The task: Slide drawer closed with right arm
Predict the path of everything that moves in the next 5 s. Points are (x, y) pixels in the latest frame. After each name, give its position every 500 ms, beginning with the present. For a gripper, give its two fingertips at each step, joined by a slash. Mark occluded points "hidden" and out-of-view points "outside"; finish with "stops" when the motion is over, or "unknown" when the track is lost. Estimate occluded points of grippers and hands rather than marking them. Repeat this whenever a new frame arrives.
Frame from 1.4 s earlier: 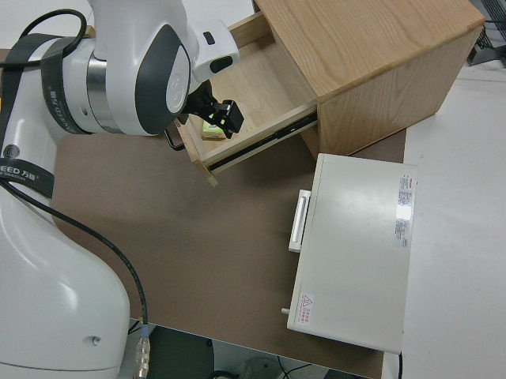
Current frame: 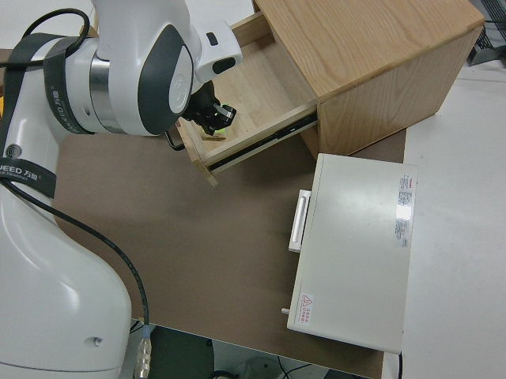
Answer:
wooden drawer with black handle: (234, 94) (234, 94) (234, 94) (234, 94) (234, 94) (235, 94) (247, 88) (259, 82) (272, 75) (293, 65) (315, 54)
small green carton: (215, 122) (215, 122) (215, 122) (215, 122) (215, 122) (216, 121) (228, 115) (241, 109) (251, 103) hidden hidden
black robot gripper: (217, 131)/(210, 134) (184, 135)/(179, 136) (160, 138)/(156, 140) (153, 143)/(149, 144) (152, 148)/(148, 147) (152, 152)/(148, 149) (173, 143)/(170, 140) (195, 134)/(192, 131) (217, 125)/(214, 122) (241, 113)/(238, 110) (266, 101)/(263, 98)

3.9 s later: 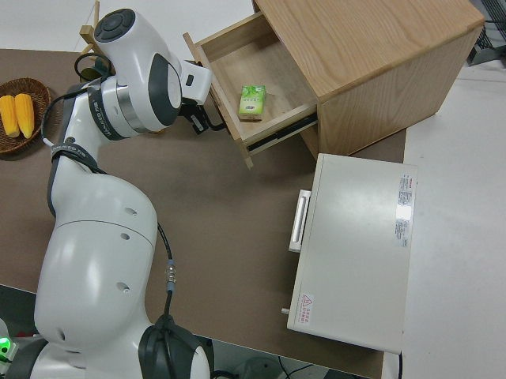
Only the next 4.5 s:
wooden drawer with black handle: (269, 77) (290, 66) (312, 55) (329, 47) (336, 43) stops
black robot gripper: (213, 126)/(210, 123) (238, 114)/(235, 111) (263, 103)/(259, 100) (282, 94)/(279, 91) (290, 91)/(287, 88) (258, 95)/(254, 92) (235, 114)/(218, 110) (213, 136)/(182, 132) (202, 148)/(161, 143) (198, 153)/(152, 148)

